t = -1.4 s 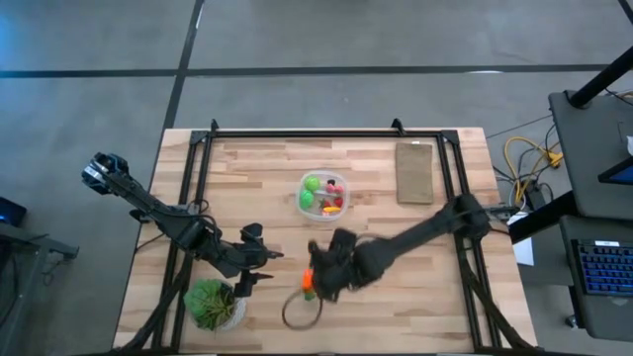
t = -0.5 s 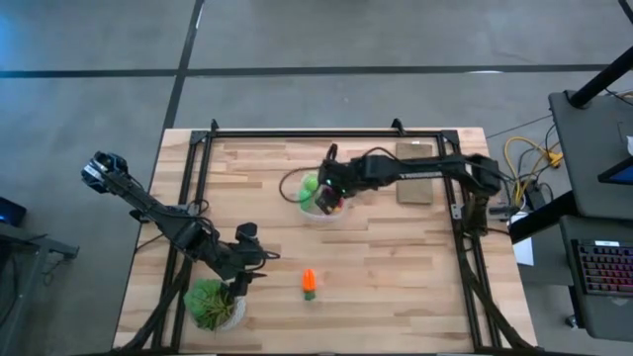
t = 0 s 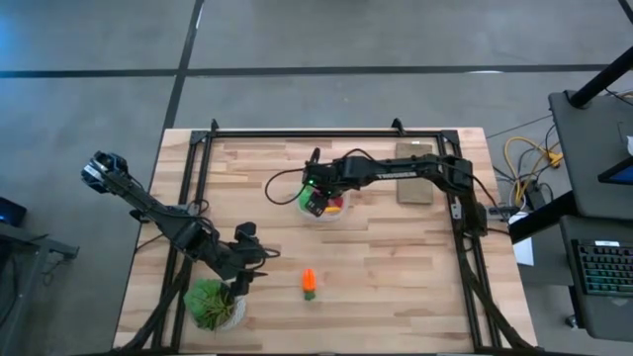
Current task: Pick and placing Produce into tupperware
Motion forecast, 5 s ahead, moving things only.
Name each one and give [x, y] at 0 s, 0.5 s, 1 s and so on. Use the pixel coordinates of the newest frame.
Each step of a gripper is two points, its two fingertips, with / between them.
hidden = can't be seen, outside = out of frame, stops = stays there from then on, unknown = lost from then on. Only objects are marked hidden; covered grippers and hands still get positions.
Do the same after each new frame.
robot's left gripper: [269, 258]/[267, 274] [269, 256]/[268, 273] [269, 257]/[267, 273] [282, 264]/[288, 275] [303, 274]/[311, 280] [303, 277]/[313, 280] [310, 282]/[316, 283] [308, 281]/[322, 284] [301, 288]/[319, 290] [299, 284]/[317, 286] [299, 284]/[314, 286]
robot's right gripper: [317, 199]/[326, 189] [318, 201]/[329, 186] [334, 236]/[345, 219] [379, 230]/[396, 217] [411, 219]/[429, 208] [416, 214]/[431, 203] stops

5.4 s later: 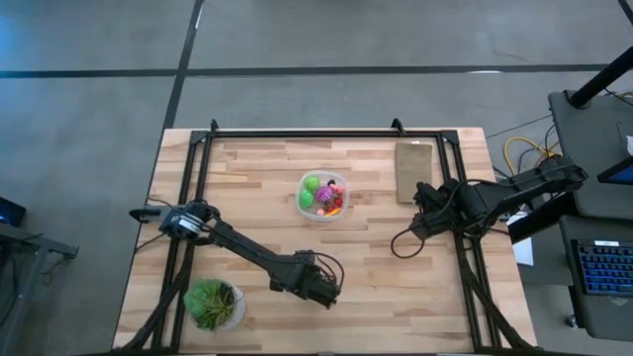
robot's left gripper: [305, 285]/[314, 286] [324, 221]/[334, 223] [320, 190]/[326, 198] [316, 191]/[320, 200] [316, 199]/[323, 212] [307, 166]/[313, 182] [275, 209]/[266, 226] [242, 192]/[235, 207] [255, 206]/[253, 219] [258, 212]/[259, 224] [259, 213]/[259, 226]
robot's right gripper: [416, 214]/[429, 199] [416, 215]/[430, 200] [415, 211]/[430, 198] [415, 211]/[431, 199] [416, 213]/[431, 200] [417, 190]/[427, 172] [449, 204]/[440, 183] [430, 201]/[427, 183] [408, 221]/[409, 203] stops

